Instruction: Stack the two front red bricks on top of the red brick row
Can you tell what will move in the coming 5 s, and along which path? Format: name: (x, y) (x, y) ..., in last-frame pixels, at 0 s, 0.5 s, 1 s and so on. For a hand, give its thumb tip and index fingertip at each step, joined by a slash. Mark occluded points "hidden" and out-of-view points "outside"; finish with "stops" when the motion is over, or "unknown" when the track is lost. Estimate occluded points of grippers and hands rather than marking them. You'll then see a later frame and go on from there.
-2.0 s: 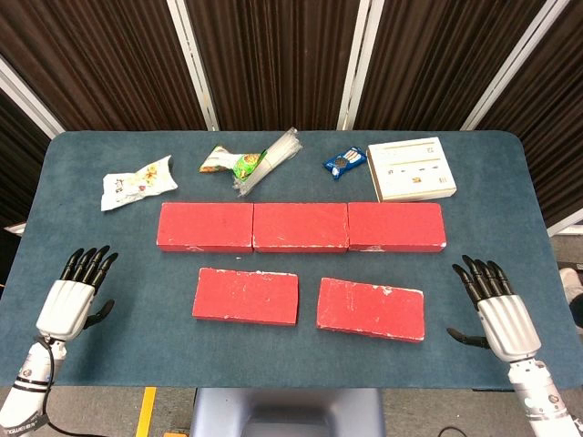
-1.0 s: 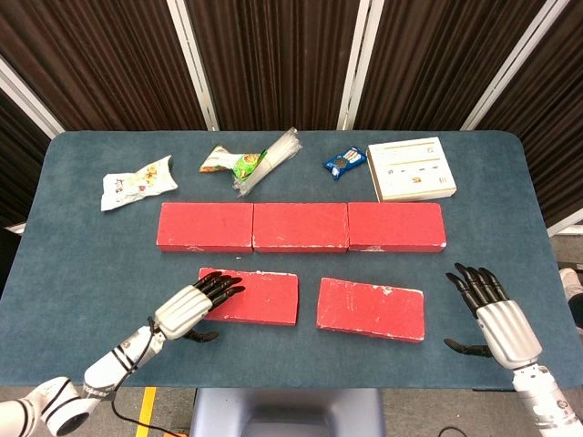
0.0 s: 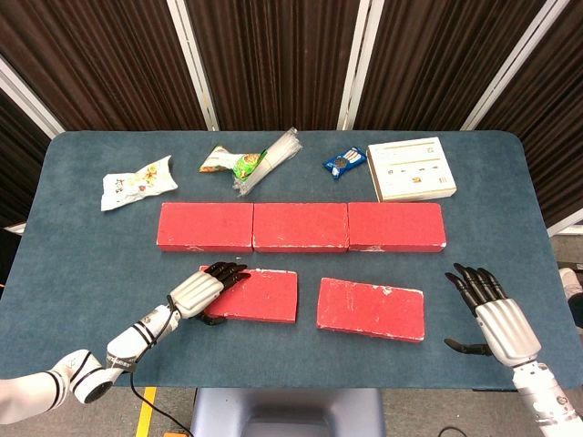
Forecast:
red brick: (246, 294) (244, 274) (243, 235) (248, 216) (254, 220) stops
left robot hand: (225, 320)/(251, 275) (223, 301)/(247, 253) (223, 263)/(245, 212) (228, 243)/(248, 194) (233, 246)/(254, 198) (233, 247)/(254, 200) (232, 247)/(253, 200) (230, 246)/(252, 201) (223, 251)/(246, 205) (179, 281)/(199, 234) (139, 307)/(152, 259)
right robot hand: (445, 341)/(445, 273) (445, 338)/(445, 272) (445, 335)/(446, 269) (445, 331)/(447, 266) (445, 330)/(447, 265) (447, 329)/(449, 265) (447, 329)/(449, 265) (447, 329)/(450, 265) (442, 330)/(445, 267) (413, 338)/(409, 274) (376, 340)/(367, 279)

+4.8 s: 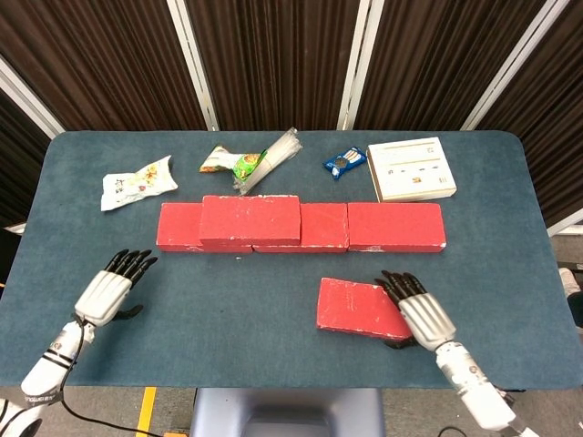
red brick: (371, 310) (371, 310) (373, 306) (377, 256) (375, 227) (370, 212) (362, 217) (357, 221) (356, 221) stops
left robot hand: (142, 307)/(157, 259) (134, 308)/(145, 260) (131, 309)/(141, 260) (124, 307)/(133, 258) (119, 303)/(128, 255) stops
right robot hand: (385, 342)/(375, 280) (363, 337)/(355, 278) (358, 332)/(352, 276) (364, 285)/(355, 226) (363, 254)/(351, 198) (360, 236)/(343, 185) (353, 240)/(337, 190) (348, 243)/(331, 192) (346, 244)/(330, 190) stops

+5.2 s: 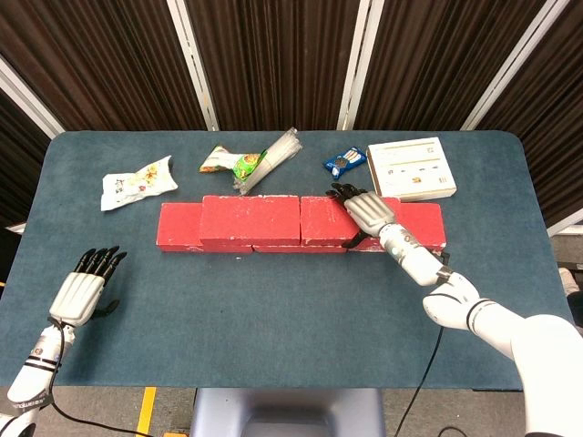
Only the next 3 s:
right robot hand: (343, 246)/(326, 193) (343, 246)/(326, 193) (392, 235)/(384, 175) (415, 231)/(416, 203) (405, 234)/(403, 211) (400, 234)/(401, 210) (417, 243)/(415, 193)

